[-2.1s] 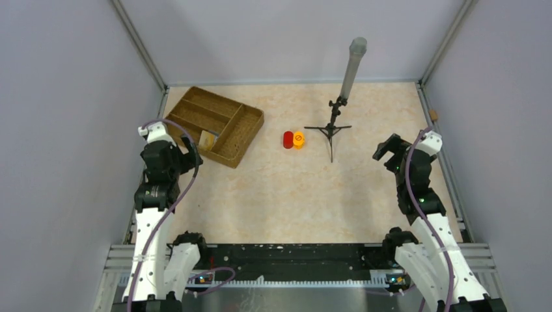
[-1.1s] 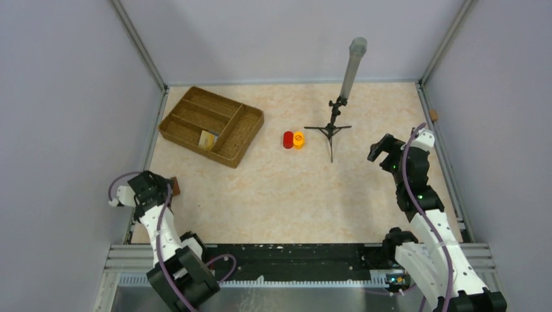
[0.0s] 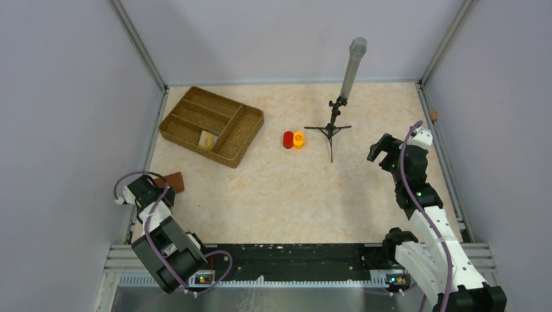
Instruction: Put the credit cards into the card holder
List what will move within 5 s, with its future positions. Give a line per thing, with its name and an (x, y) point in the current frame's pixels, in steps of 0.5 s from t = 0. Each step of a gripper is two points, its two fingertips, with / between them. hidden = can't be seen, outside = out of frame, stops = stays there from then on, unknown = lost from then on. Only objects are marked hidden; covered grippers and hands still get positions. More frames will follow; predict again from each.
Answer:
brown leather card holder: (170, 184) (201, 185) (243, 194) (271, 204) (283, 207) (284, 204) (292, 196) (296, 205) (297, 208) (299, 210) (301, 202)
robot's left gripper: (173, 194)/(173, 194) (202, 194)/(202, 194) (238, 204)/(238, 204) (268, 212)/(268, 212) (273, 214)/(273, 214) (270, 206)/(281, 206) (277, 186)/(286, 191) (284, 204)/(289, 210) (289, 209)/(293, 214) (293, 214)/(293, 214) (293, 221)/(293, 221)
robot's right gripper: (373, 146)/(397, 155) (371, 146)/(394, 155) (346, 153)/(366, 156) (306, 191)/(316, 192) (291, 203)/(297, 204) (287, 202)/(287, 202) (295, 197)/(295, 197) (297, 205)/(297, 205) (297, 206)/(297, 206) (299, 208)/(299, 208) (304, 201)/(304, 201)

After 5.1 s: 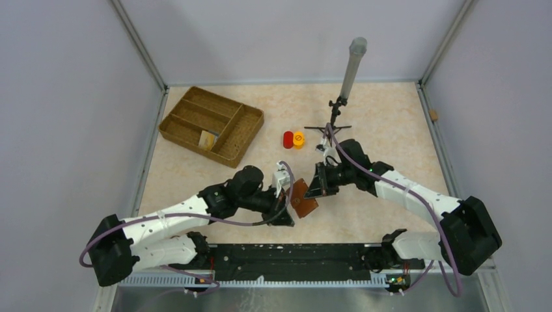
brown leather card holder: (302, 198) (301, 204) (303, 208) (305, 212) (307, 215) (308, 216) (308, 215) (309, 202) (307, 190) stops
robot's left gripper: (294, 223)/(294, 223) (292, 206)/(297, 213) (292, 207)/(297, 214) (296, 215)/(300, 222) (299, 220)/(301, 223) (300, 223)/(300, 223) (302, 221)/(302, 221) (291, 215)/(297, 223) (282, 193)/(299, 193) (289, 192)/(297, 190) (294, 196)/(296, 196)
robot's right gripper: (304, 197)/(305, 197) (302, 201)/(303, 201) (303, 205)/(304, 205) (304, 209)/(304, 209) (305, 211)/(305, 211) (304, 212)/(304, 212) (301, 211)/(301, 211) (303, 202)/(304, 201) (303, 186)/(303, 185) stops

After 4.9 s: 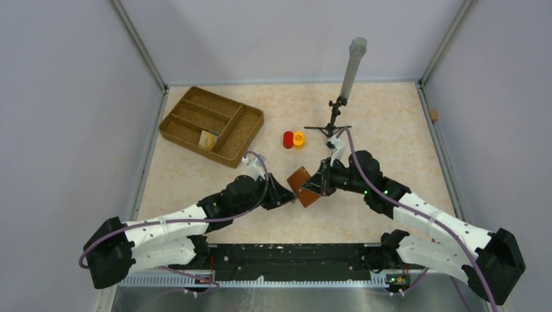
brown leather card holder: (304, 187) (299, 191) (291, 198) (284, 204) (278, 206) (277, 206) (280, 204) (285, 193) (287, 195) (289, 198) (290, 199)
robot's left gripper: (293, 196)/(296, 195) (292, 201)/(292, 201) (283, 201)/(283, 201) (265, 215)/(265, 215) (257, 221)/(257, 221) (253, 222)/(253, 222) (260, 215)/(260, 215) (251, 191)/(270, 187) (263, 188)/(282, 183) (269, 194)/(288, 190) (271, 195)/(279, 195)
robot's right gripper: (302, 184)/(302, 184) (304, 189)/(318, 186) (303, 203)/(314, 201) (299, 204)/(305, 203) (292, 203)/(296, 202) (294, 202)/(298, 201) (291, 203)/(292, 203) (296, 191)/(296, 191) (299, 198)/(300, 198) stops

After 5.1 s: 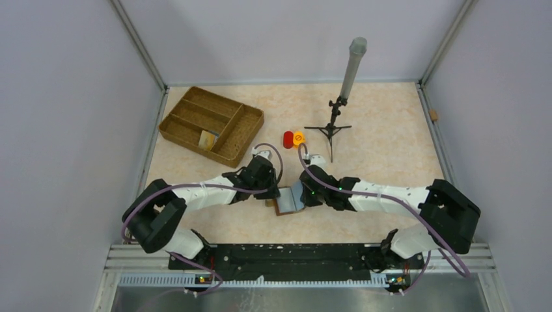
brown leather card holder: (291, 199) (298, 199) (304, 198) (310, 197) (310, 197) (304, 199) (303, 200) (301, 203) stops
robot's left gripper: (273, 195)/(279, 194) (276, 195)/(280, 195) (272, 193)/(283, 194) (278, 186)/(291, 186) (285, 186)/(296, 186) (288, 190)/(291, 190) (287, 193)/(287, 193) (284, 196)/(284, 196) (282, 196)/(283, 196) (278, 196)/(281, 195) (274, 198)/(277, 197)
robot's right gripper: (303, 198)/(303, 198) (313, 201)/(327, 201) (316, 196)/(332, 194) (314, 190)/(327, 189) (317, 198)/(323, 198) (313, 200)/(317, 200) (310, 200)/(312, 200) (299, 201)/(301, 201) (292, 210)/(294, 210) (291, 205)/(295, 204) (290, 201)/(298, 199)

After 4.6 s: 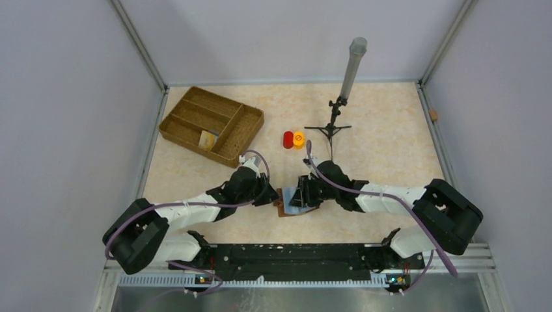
robot's left gripper: (277, 197)/(280, 196) (271, 196)/(277, 195) (273, 193)/(285, 192) (276, 196)/(282, 196) (273, 189)/(288, 189) (241, 164)/(262, 158) (208, 146)/(223, 137) (204, 141)/(216, 133) (205, 139)/(215, 133) stops
robot's right gripper: (289, 204)/(295, 202) (292, 201)/(300, 199) (296, 198)/(304, 197) (305, 202)/(311, 202) (304, 194)/(313, 193) (303, 187)/(317, 184) (301, 184)/(316, 180) (303, 189)/(318, 184) stops

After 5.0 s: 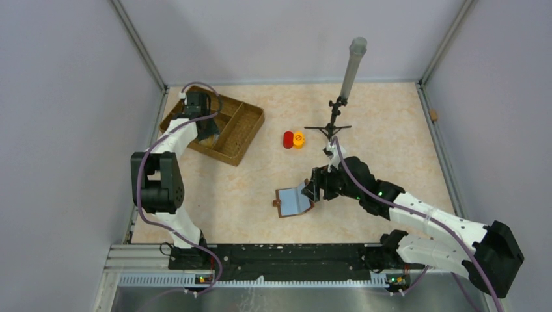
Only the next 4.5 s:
robot's left gripper: (208, 136)/(214, 133) (207, 134)/(215, 130) (204, 134)/(217, 129) (206, 136)/(218, 131) (213, 134)/(223, 131) (216, 133)/(222, 132) (216, 132)/(218, 132) (212, 132)/(214, 132) (208, 133)/(208, 133) (201, 133)/(201, 133)

